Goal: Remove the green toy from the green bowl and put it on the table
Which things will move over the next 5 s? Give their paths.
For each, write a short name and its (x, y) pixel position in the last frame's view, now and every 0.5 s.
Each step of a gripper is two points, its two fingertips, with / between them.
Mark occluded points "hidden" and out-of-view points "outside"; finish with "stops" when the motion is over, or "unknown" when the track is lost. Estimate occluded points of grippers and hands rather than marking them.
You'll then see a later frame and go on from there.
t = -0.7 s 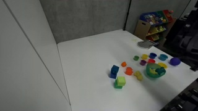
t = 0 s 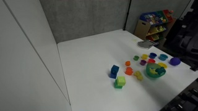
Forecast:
dark green toy animal: (161, 71) (161, 71) (161, 71) (161, 71) (161, 71) (160, 71) (160, 71) (158, 66) (155, 62) (152, 58) (146, 60)
small orange cup: (128, 63) (130, 63) (131, 63) (131, 63) (130, 63) (128, 63) (126, 64) (124, 64) (123, 65) (121, 66) (121, 66)
gripper: (192, 30)/(183, 32) (178, 39)/(169, 42) (171, 53)/(163, 56) (168, 62)/(161, 65) (169, 65)/(161, 68) (169, 68)/(162, 71) (168, 70)/(164, 72) (166, 70)/(165, 71) (166, 66)/(165, 66) (158, 57)/(157, 58) (147, 59)/(146, 60)

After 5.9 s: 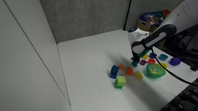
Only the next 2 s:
small orange cup: (121, 66) (121, 66) (122, 65) (123, 64) (125, 64)
gripper: (139, 61)/(138, 62) (139, 55)/(134, 59) (142, 50)/(136, 54) (152, 45)/(145, 48) (171, 36)/(164, 39)

